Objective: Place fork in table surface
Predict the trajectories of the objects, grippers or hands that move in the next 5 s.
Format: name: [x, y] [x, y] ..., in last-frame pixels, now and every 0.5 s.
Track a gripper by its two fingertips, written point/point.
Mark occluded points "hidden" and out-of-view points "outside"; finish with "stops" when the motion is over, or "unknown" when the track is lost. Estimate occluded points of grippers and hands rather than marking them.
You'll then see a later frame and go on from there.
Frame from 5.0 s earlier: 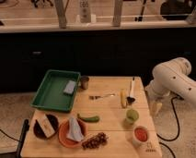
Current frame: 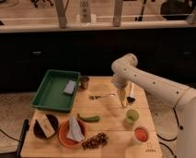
robot's right gripper: [121, 101]/[112, 85] [119, 102]/[110, 86] [117, 102]/[109, 87] [115, 103]/[107, 88] [115, 104]/[107, 89] [115, 105]/[107, 90] [114, 104]/[108, 91] [114, 103]/[109, 91] [113, 99]/[111, 94] [114, 95]/[113, 94] [115, 94]/[114, 92]

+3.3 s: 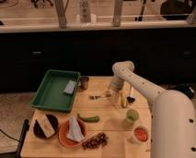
robot's right gripper: [114, 104]/[108, 91] [113, 101]/[110, 93] [113, 97]/[112, 96] [115, 93]/[115, 92] [116, 99]/[112, 92] [116, 100]/[112, 94] [115, 100]/[114, 99] [115, 101]/[114, 100] [115, 101]/[113, 100] [115, 102]/[113, 101] [116, 104]/[108, 97]

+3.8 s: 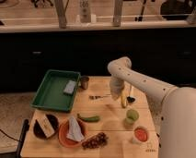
robot's right gripper: [115, 102]/[114, 100] [115, 102]/[114, 101] [115, 103]/[111, 99] [117, 104]/[105, 93] [113, 103]/[100, 91] [110, 103]/[98, 92] [108, 105]/[97, 93] [107, 105]/[96, 93] [105, 103]/[99, 96] [103, 99]/[102, 98] [104, 98]/[104, 97]

